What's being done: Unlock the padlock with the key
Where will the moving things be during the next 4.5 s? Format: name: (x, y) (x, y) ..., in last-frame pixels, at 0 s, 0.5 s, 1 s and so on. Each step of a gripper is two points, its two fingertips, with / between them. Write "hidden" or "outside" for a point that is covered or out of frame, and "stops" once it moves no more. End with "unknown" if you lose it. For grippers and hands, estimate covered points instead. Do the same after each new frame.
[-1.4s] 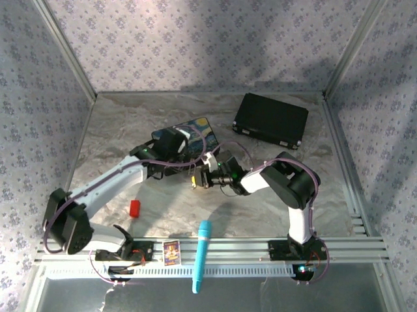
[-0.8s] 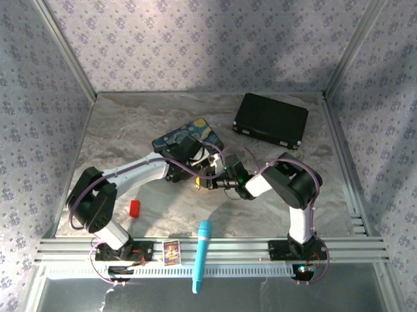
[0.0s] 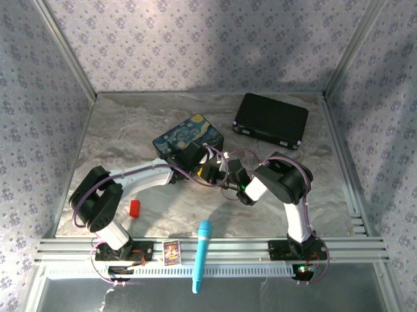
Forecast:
Starry Night painted box: (188, 143) (187, 142) (186, 142) (183, 142) (176, 140) stops
small brass padlock: (199, 174) (203, 172) (206, 170) (217, 174) (233, 178) (241, 180) stops
robot's left gripper: (187, 158)/(192, 165) (188, 158)/(193, 165) (187, 157)/(194, 166) (171, 157)/(184, 171) (150, 150)/(166, 161) (149, 148)/(167, 158) (140, 142)/(166, 147) (114, 160)/(139, 156) (103, 160)/(126, 153) (113, 156)/(135, 152)
robot's right gripper: (200, 170)/(201, 171) (206, 161)/(207, 162) (208, 163)/(209, 163) (216, 173)/(217, 173) (235, 179)/(237, 179) (239, 181)/(246, 181) (240, 171)/(258, 170) (256, 154)/(280, 152) (286, 155)/(309, 159) (280, 152)/(302, 154)

